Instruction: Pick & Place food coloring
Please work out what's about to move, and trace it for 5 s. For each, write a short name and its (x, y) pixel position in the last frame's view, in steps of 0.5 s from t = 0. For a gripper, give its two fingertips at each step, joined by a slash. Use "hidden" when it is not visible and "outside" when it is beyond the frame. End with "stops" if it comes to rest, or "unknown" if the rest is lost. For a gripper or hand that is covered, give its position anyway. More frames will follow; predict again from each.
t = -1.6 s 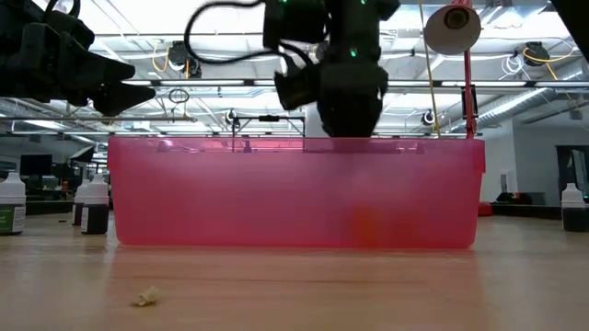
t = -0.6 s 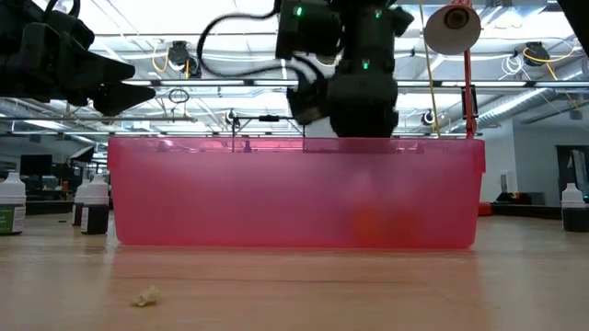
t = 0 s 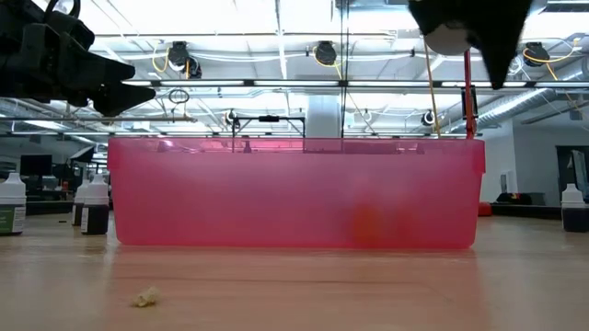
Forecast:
small dark bottle with white cap: (574, 209) (574, 209) (574, 209) (574, 209) (480, 175) (400, 137) (336, 107) hidden hidden hidden hidden
robot's right gripper: (493, 79)/(493, 82) (549, 151)/(550, 150) (562, 201)/(564, 200) (568, 202)/(569, 201) (473, 158)/(473, 160) outside (340, 124)/(339, 125) (334, 202)/(333, 201) (325, 203)/(325, 202) (336, 130)/(339, 137) (394, 83)/(400, 85)

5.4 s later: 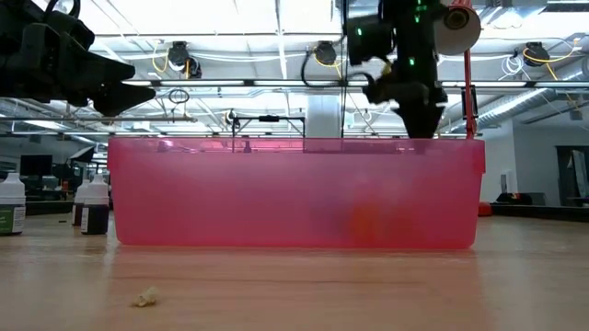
tall bottle with purple nozzle: hidden hidden hidden hidden (409, 122) (367, 35) (372, 127) (380, 162) (384, 176) stops
robot's right gripper: (417, 142)/(423, 139) (408, 176)/(414, 174) (425, 180)/(430, 178) (438, 180)/(441, 178) (394, 104)/(396, 108) (359, 21)/(359, 30) (367, 127)/(364, 128) (381, 157)/(378, 156) (379, 170)/(376, 168) (361, 112)/(366, 118) (356, 130)/(368, 135)

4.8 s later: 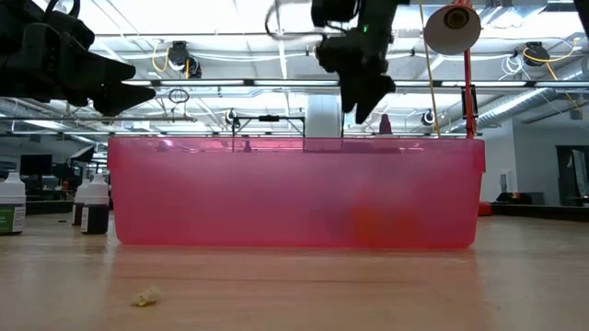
tall bottle with black nozzle: hidden hidden hidden hidden hidden (419, 18) (424, 67) (430, 116) (435, 165) stops
robot's right gripper: (345, 109)/(357, 116) (352, 148)/(362, 152) (353, 179)/(361, 179) (348, 179)/(353, 179) (365, 32)/(365, 44) outside/(409, 18) (444, 104)/(429, 116) (452, 143)/(435, 153) (447, 136)/(426, 154) outside/(497, 9) outside

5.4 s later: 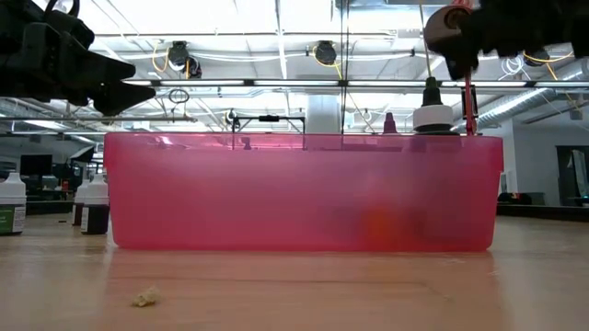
robot's left gripper: (158, 91)/(138, 70) (157, 95)/(138, 64) (157, 96)/(138, 65) (157, 97)/(138, 64) (158, 108)/(144, 76) (148, 119)/(168, 105) (168, 140)/(187, 133) (154, 175)/(166, 176) (160, 181)/(173, 184) (157, 177)/(168, 185) (159, 179)/(164, 182)
robot's right gripper: (452, 3)/(429, 26) (442, 47)/(428, 64) (456, 46)/(445, 60) (451, 69)/(444, 79) (449, 92)/(443, 101) stops

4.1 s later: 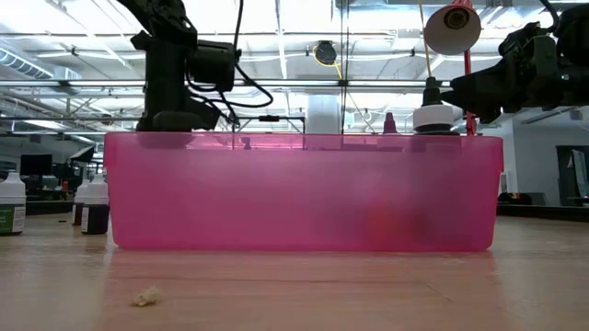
tall bottle with green nozzle: hidden hidden hidden (171, 125) (197, 114) (205, 109) (208, 136) (212, 168) (213, 176) stops
robot's left gripper: (159, 181)/(170, 184) (157, 177)/(168, 185) (159, 179)/(163, 182) (180, 103)/(182, 101) (211, 117)/(205, 118) (220, 108)/(216, 106) (220, 133)/(215, 133) (227, 167)/(221, 172) (230, 165)/(217, 178) (238, 87)/(236, 83) (240, 124)/(246, 120)

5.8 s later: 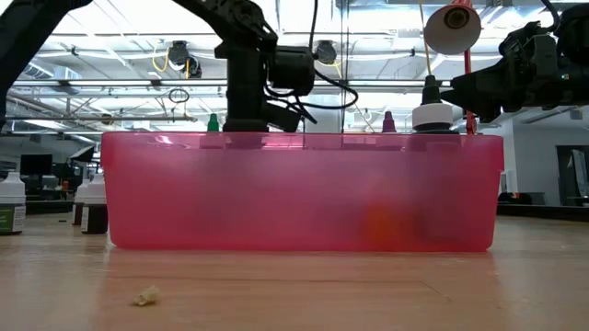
tall bottle with blue nozzle: hidden hidden hidden (241, 57) (197, 35) (173, 71) (158, 123) (148, 154) stops
robot's left gripper: (247, 185)/(246, 190) (242, 186)/(241, 191) (242, 167)/(240, 170) (241, 75)/(237, 71) (199, 52)/(189, 37) (159, 137)/(140, 129) (154, 152)/(121, 137) (182, 126)/(129, 86) (184, 67)/(179, 56) (175, 166)/(169, 163) (172, 192)/(169, 190)

